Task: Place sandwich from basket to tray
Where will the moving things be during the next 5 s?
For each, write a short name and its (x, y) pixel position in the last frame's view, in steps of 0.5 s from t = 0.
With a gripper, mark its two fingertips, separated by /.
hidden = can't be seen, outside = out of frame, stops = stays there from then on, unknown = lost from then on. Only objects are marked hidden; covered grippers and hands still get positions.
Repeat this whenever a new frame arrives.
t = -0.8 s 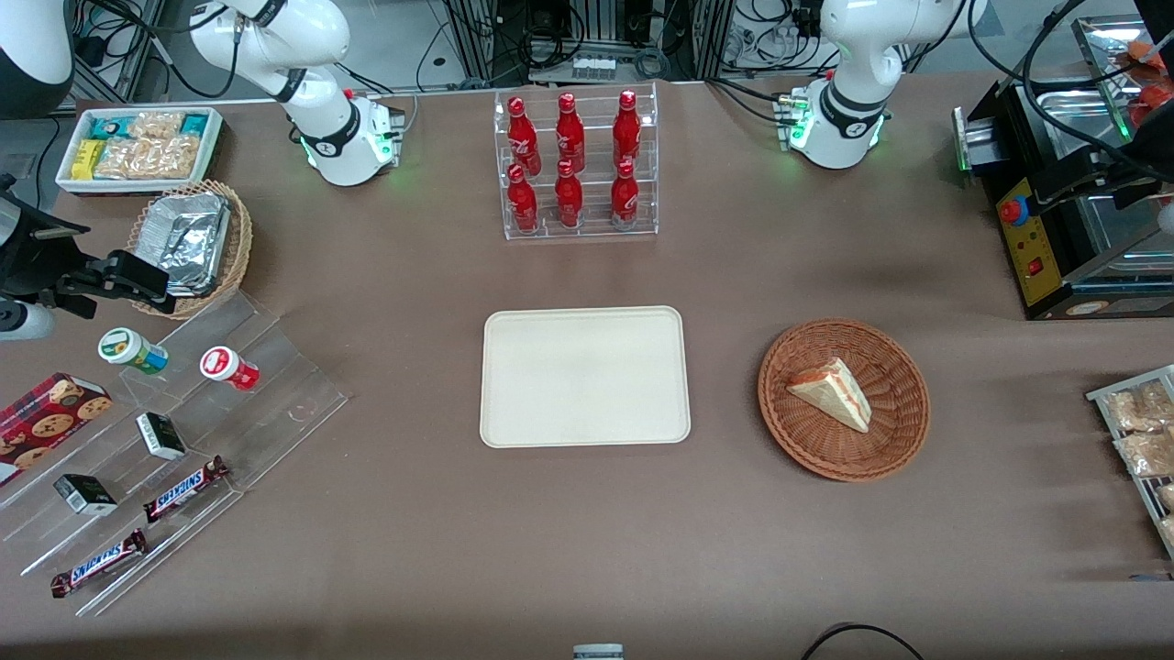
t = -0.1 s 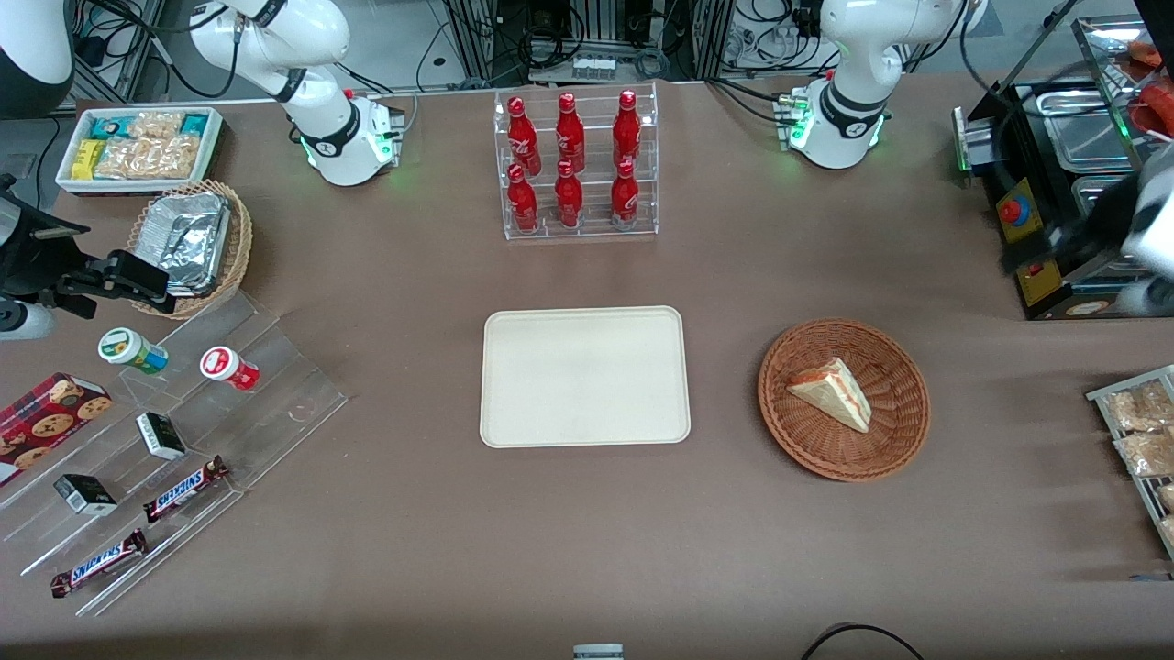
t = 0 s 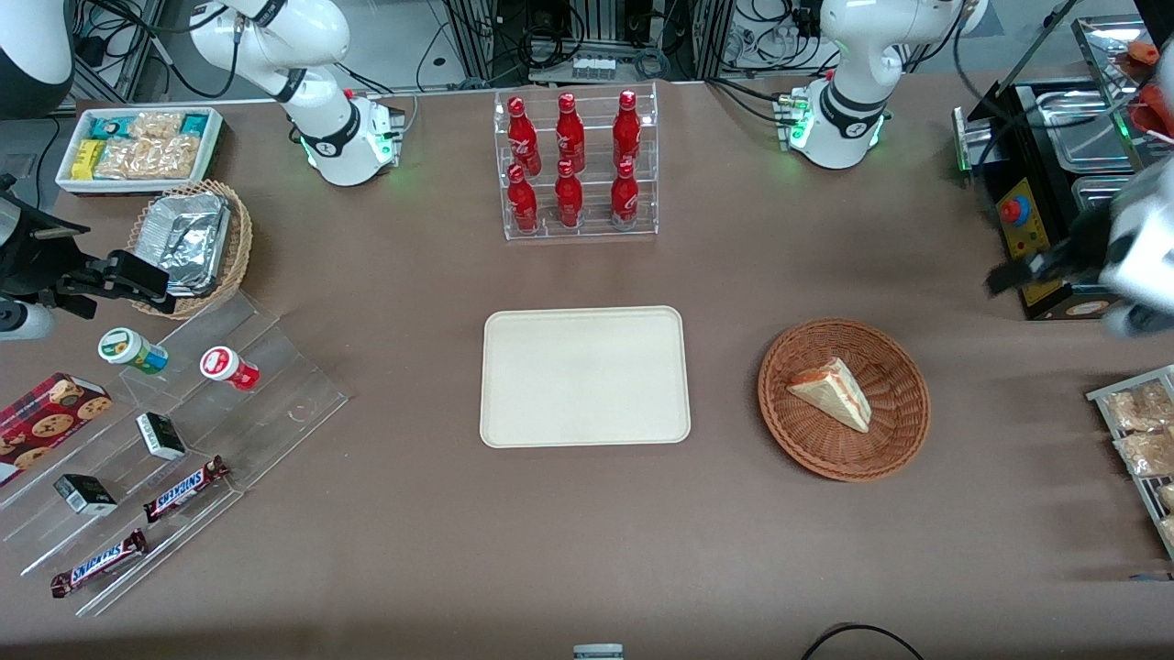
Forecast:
triangular sandwich: (833, 392) (833, 392) (833, 392) (833, 392) (838, 394) (823, 371) (742, 353) (629, 363) (586, 372) stops
gripper: (988, 291)/(1056, 271) (886, 375)/(924, 336) (845, 386)/(871, 347) (823, 396)/(848, 358) (828, 395)/(838, 379) (849, 351)/(855, 345) (730, 323)/(738, 319) (606, 334)/(614, 331) (577, 344)/(585, 343) (578, 354)/(586, 354) (561, 349)/(603, 346)

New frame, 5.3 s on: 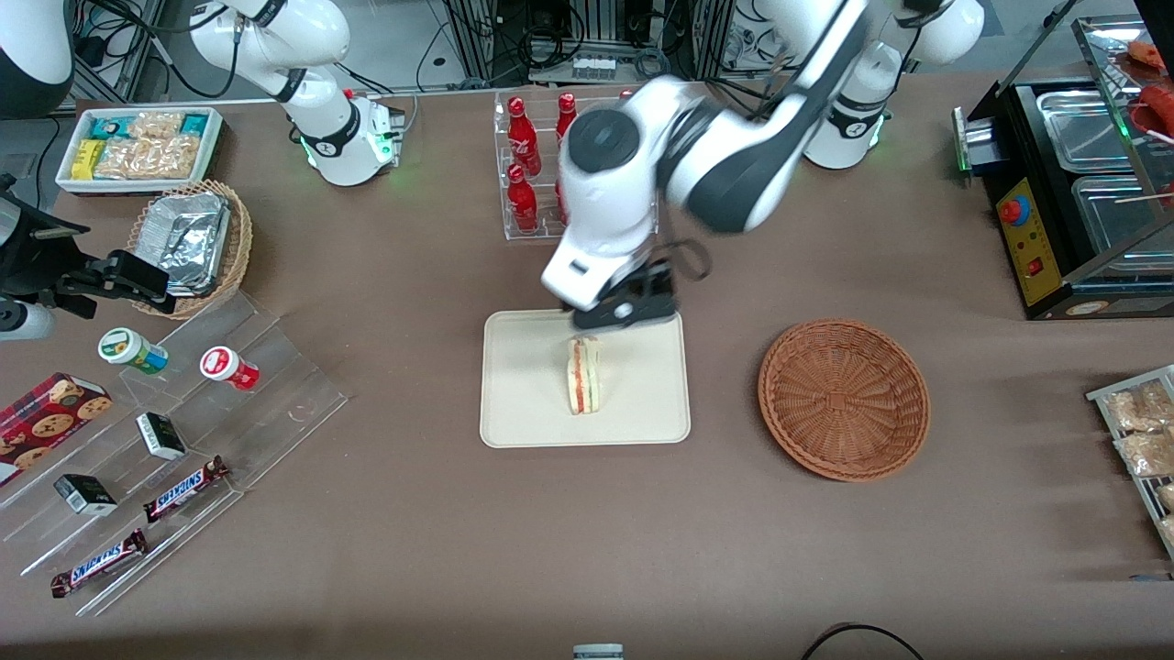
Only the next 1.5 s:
gripper: (588, 317)/(648, 307) (703, 307)/(767, 282) (852, 348)/(909, 307) (975, 331)/(1043, 301)

